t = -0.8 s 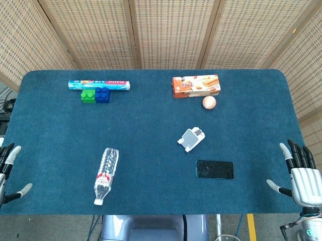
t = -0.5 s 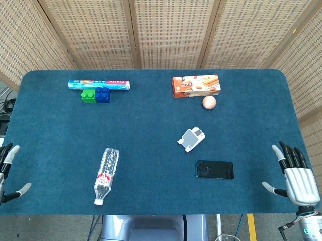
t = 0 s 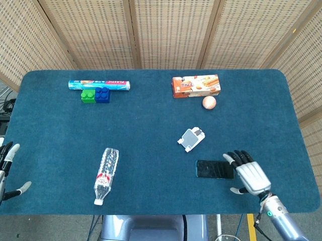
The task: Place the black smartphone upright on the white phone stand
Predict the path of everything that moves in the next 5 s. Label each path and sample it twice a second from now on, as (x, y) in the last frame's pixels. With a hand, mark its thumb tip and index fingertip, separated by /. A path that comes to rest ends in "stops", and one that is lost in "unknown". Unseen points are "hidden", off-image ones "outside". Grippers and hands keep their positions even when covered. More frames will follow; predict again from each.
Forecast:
black smartphone: (215, 169) (215, 169) (215, 169) (215, 169) (215, 169) (213, 170) (206, 159) (193, 140) (188, 135) (191, 133) (192, 133)
right robot hand: (231, 189)/(224, 155) (213, 184)/(207, 157) (217, 181)/(212, 155) (220, 180)/(216, 156) (220, 180)/(218, 158) (219, 181)/(217, 159) (213, 169)/(209, 147) (200, 150)/(191, 131) (199, 139)/(180, 130) (204, 136)/(181, 128) (205, 135)/(182, 127)

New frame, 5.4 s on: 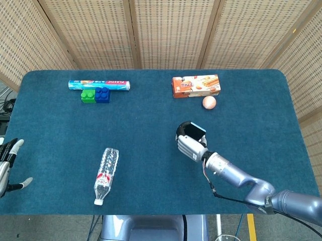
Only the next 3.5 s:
right robot hand: (204, 135)/(183, 127) (203, 136)/(181, 127) (202, 136)/(182, 127) (204, 136)/(183, 127) (205, 136)/(184, 127) (201, 135)/(184, 123) (199, 134)/(187, 117) (200, 134)/(190, 116)

